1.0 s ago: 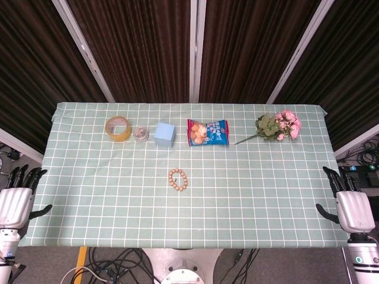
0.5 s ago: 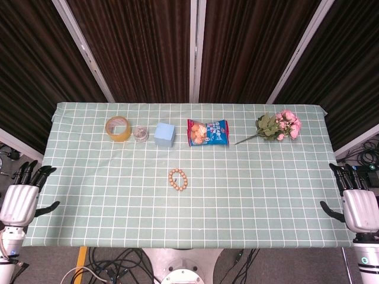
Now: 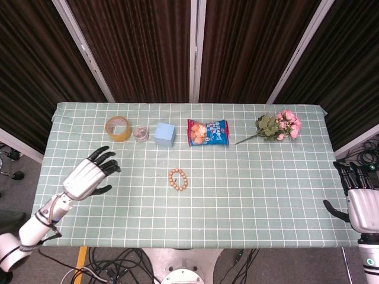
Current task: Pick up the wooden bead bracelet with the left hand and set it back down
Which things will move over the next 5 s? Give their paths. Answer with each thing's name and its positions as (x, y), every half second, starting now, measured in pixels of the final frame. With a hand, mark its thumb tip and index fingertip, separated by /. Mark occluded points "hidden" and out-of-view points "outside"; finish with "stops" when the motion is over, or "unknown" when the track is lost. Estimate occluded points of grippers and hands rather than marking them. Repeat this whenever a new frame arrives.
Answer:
wooden bead bracelet: (178, 179) (178, 179) (178, 179) (178, 179) (178, 180) (178, 181) (176, 183) (172, 181) (170, 176) (163, 171) (155, 165)
left robot hand: (111, 186)/(120, 170) (147, 187)/(160, 174) (163, 187)/(177, 175) (168, 186)/(181, 176) (170, 186)/(180, 177) (172, 186)/(178, 179) (172, 186)/(174, 180) (169, 185)/(168, 179) (166, 178)/(168, 175) (163, 170)/(166, 176) (156, 163)/(158, 178)
right robot hand: (324, 201)/(334, 163) (323, 201)/(332, 163) (323, 201)/(332, 163) (324, 202)/(333, 164) (325, 202)/(334, 164) (325, 202)/(335, 164) (326, 203)/(338, 164) (326, 203)/(338, 164) (324, 203)/(337, 164) (326, 200)/(338, 160) (327, 195)/(340, 153)

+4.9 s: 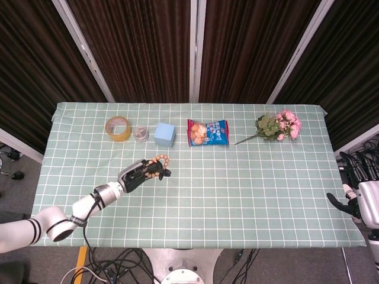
wooden bead bracelet: (157, 166) (147, 160) (146, 161) (145, 163) (146, 163) (147, 162) (150, 162) (155, 162) (156, 161) (161, 166) (163, 179)
left robot hand: (158, 164)/(160, 179) (150, 160)/(146, 175) (149, 160)/(143, 176) (144, 156)/(143, 175) (145, 158)/(144, 176) (146, 158)/(148, 175) (147, 156)/(155, 172) (150, 154)/(162, 169) (150, 154)/(160, 170) (157, 182)/(161, 169) (131, 175)/(136, 154)
right robot hand: (328, 194)/(340, 153) (324, 196)/(336, 156) (325, 198)/(337, 157) (325, 198)/(337, 157) (325, 198)/(337, 157) (325, 198)/(338, 157) (326, 198)/(339, 157) (326, 198)/(338, 157) (326, 198)/(339, 157) (327, 198)/(340, 157) (329, 201)/(342, 161)

